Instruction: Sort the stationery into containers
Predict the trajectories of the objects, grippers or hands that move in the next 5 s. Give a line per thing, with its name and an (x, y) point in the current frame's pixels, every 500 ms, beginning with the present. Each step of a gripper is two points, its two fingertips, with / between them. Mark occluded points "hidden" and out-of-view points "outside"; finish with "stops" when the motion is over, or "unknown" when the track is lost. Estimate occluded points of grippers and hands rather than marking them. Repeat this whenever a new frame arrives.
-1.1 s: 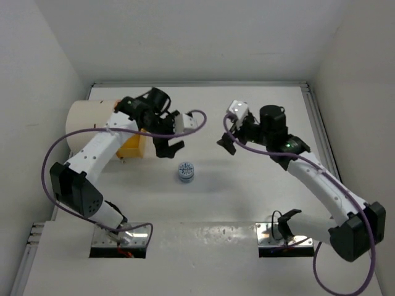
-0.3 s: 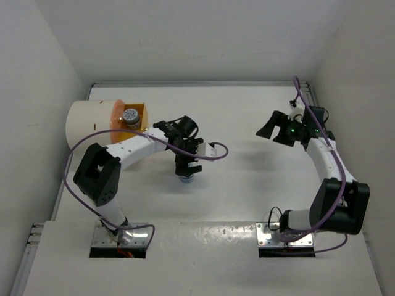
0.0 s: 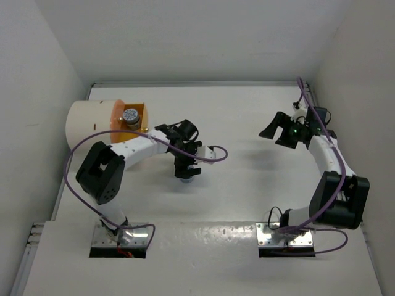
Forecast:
blue-grey round jar: (186, 171) (186, 171) (194, 132) (151, 116) (133, 121) (130, 128) (130, 134) stops
robot's left gripper: (189, 161)/(188, 178) (189, 162)/(188, 176) (194, 118)/(195, 135) (146, 102)/(151, 118) (130, 111)/(135, 128) (125, 117)/(129, 133) (128, 125)/(131, 140) (130, 125)/(133, 140) (130, 123)/(133, 141) (129, 97)/(135, 112) (55, 78)/(76, 83)
robot's right gripper: (260, 134)/(275, 141) (261, 134)/(274, 142) (254, 135)/(267, 142) (246, 134)/(260, 139) (244, 135)/(258, 140) (244, 136)/(257, 141) (244, 133)/(257, 138) (244, 132)/(257, 138) (244, 132)/(257, 137) (242, 131)/(255, 136) (218, 129)/(229, 131)

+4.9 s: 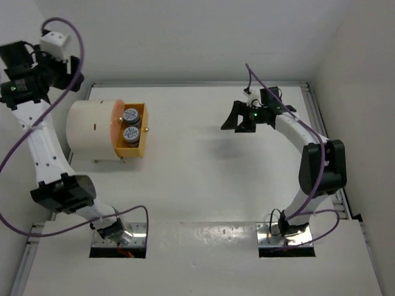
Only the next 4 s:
blue-grey round jar: (131, 136) (131, 136) (131, 136) (131, 136) (129, 137) (118, 137) hidden hidden hidden
blue-grey round jar: (131, 118) (131, 118) (131, 118) (131, 118) (130, 118) (122, 121) hidden hidden hidden
yellow drawer: (131, 130) (131, 130) (131, 130) (131, 130) (130, 131) (121, 131) (118, 131) stops
robot's left gripper: (63, 71)/(83, 78) (55, 108)/(74, 107) (70, 118)/(85, 116) (70, 117)/(84, 115) (71, 115)/(85, 115) (74, 113)/(87, 114) (73, 110)/(87, 112) (61, 104)/(81, 104) (95, 84)/(116, 93)
robot's right gripper: (222, 128)/(234, 131) (201, 131)/(211, 134) (192, 129)/(196, 131) (156, 128)/(157, 129) (143, 130)/(143, 131) (129, 137)/(129, 137) (127, 131)/(128, 132) (133, 127)/(139, 129) (198, 108)/(212, 105)

